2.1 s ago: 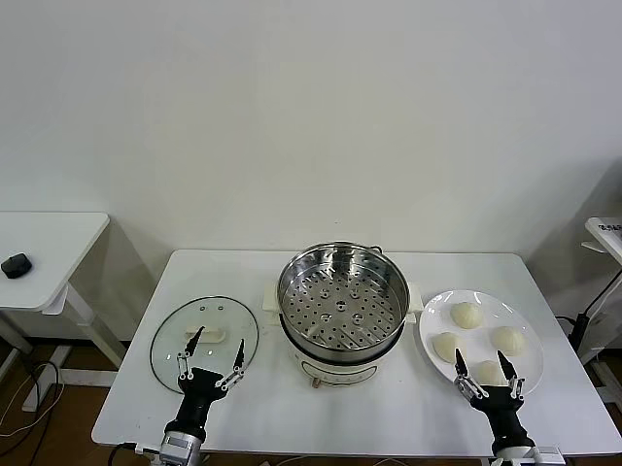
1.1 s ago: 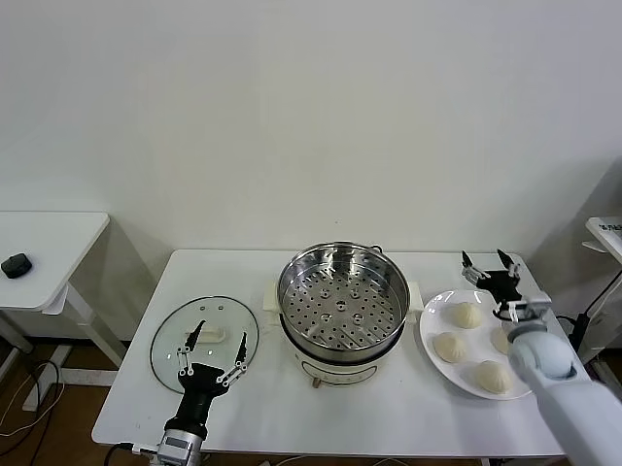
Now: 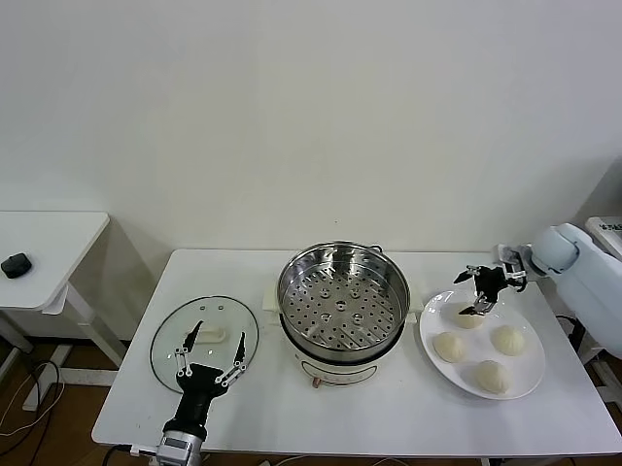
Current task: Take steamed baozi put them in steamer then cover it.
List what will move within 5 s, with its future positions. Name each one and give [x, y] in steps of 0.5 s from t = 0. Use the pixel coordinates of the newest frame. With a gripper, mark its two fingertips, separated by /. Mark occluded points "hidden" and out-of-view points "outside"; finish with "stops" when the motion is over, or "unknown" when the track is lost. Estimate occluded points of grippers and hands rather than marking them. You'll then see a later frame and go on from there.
white baozi: [466, 315] [466, 315] [466, 315] [466, 309] [425, 284] [374, 255] [349, 266] [337, 278] stops
robot's right gripper: [462, 288]/[468, 319] [467, 296]/[476, 327] [467, 304]/[477, 331] [468, 298]/[478, 321] [427, 247]/[444, 269] [357, 242]/[383, 256] [335, 268]/[361, 276] [328, 276]/[357, 283] [345, 260]/[378, 277] [428, 257]/[452, 288] [453, 303]/[470, 335]

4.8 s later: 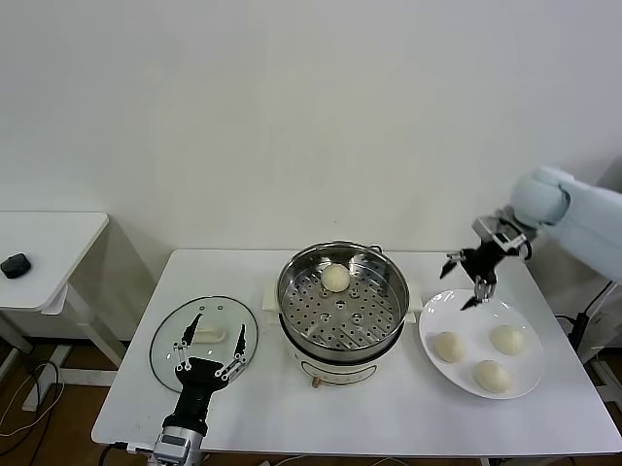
white baozi: [449, 347] [449, 347] [449, 347] [448, 346] [449, 317] [405, 270] [355, 283] [321, 297] [311, 307] stops
robot's right gripper: [451, 288]/[470, 321] [452, 318]/[467, 351] [448, 331]/[461, 363] [449, 335]/[458, 361] [447, 297]/[458, 321] [397, 263]/[410, 285] [345, 276]/[357, 297] [319, 290]/[331, 311] [310, 297]/[323, 322] [318, 281]/[335, 314] [416, 259]/[437, 293]

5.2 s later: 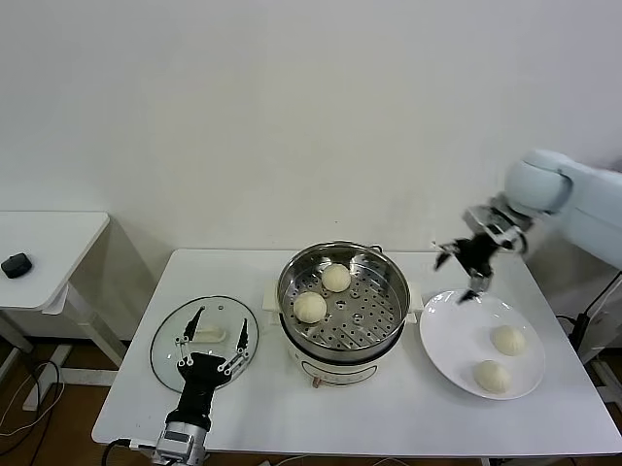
white baozi: [493, 377] [493, 377] [493, 377] [492, 376] [482, 358] [434, 295] [378, 290] [360, 316] [354, 330] stops
robot's right gripper: [453, 279]/[475, 313] [490, 339]/[514, 374] [490, 355]/[513, 391] [487, 362]/[507, 394] [484, 352]/[500, 377] [419, 272]/[443, 293] [363, 288]/[394, 296] [349, 319]/[379, 317] [344, 333]/[375, 327] [339, 329]/[378, 322] [373, 275]/[412, 288]

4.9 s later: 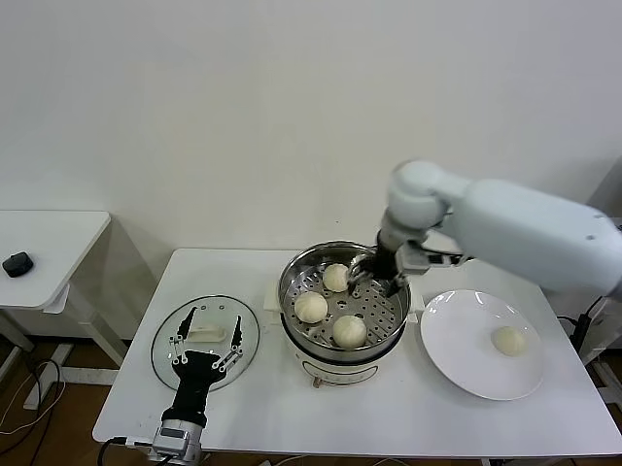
white baozi: [508, 340] [508, 340] [508, 340] [508, 340] [508, 340] [509, 340] [505, 325] [473, 295] [408, 272] [381, 281] [375, 290]
robot's right gripper: [360, 288]/[399, 295] [455, 252]/[481, 283] [508, 292]/[525, 324] [512, 316]/[526, 348] [507, 323]/[520, 355] [508, 329]/[520, 358] [510, 325]/[520, 350] [468, 266]/[481, 291] [401, 256]/[418, 281] [377, 273]/[393, 296] [374, 281]/[389, 303]

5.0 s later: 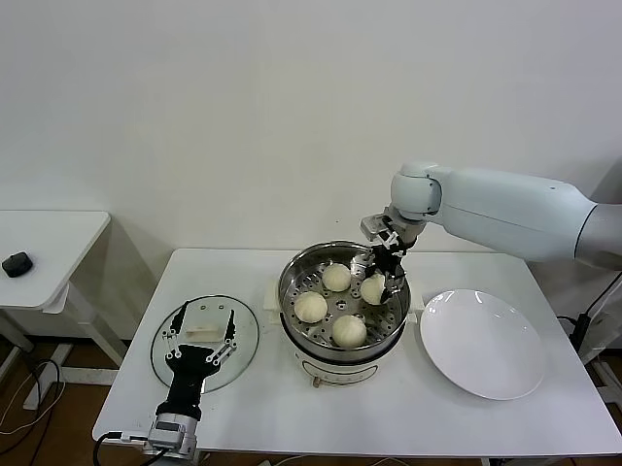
robot's left gripper: [185, 304]/[232, 313] [185, 304]/[232, 313] [184, 304]/[231, 312] [181, 298]/[228, 308] [180, 294]/[223, 309] [183, 303]/[216, 322] [193, 317]/[210, 337] [195, 324]/[204, 345] [197, 319]/[203, 339] [200, 312]/[206, 332] [204, 306]/[210, 325]
robot's right gripper: [374, 281]/[389, 303] [374, 286]/[390, 311] [369, 280]/[388, 310] [347, 230]/[352, 269] [418, 170]/[386, 197] [513, 223]/[471, 229] [536, 272]/[493, 270] [535, 286]/[492, 282] [532, 291]/[490, 288] stops

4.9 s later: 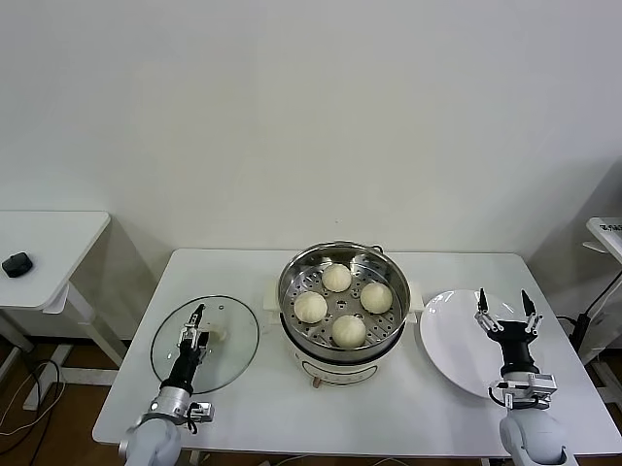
glass lid with cream handle: [204, 344] [204, 344] [204, 344] [199, 342] [183, 308] [225, 297] [283, 293] [340, 288] [346, 292] stops
robot's left gripper: [203, 307]/[210, 326] [205, 306]/[210, 323] [207, 315]/[209, 320] [202, 314]/[203, 317] [177, 283]/[179, 286] [204, 237]/[207, 241] [298, 239]/[299, 243] [340, 248]/[340, 252] [353, 253]/[352, 257] [354, 255]/[353, 259] [351, 258]/[350, 262]
robot's right gripper: [528, 295]/[486, 292] [530, 294]/[487, 291] [531, 296]/[488, 293] [528, 297]/[485, 295] [522, 293]/[480, 291] [519, 291]/[477, 289] [520, 293]/[478, 290] [517, 294]/[476, 291] stops

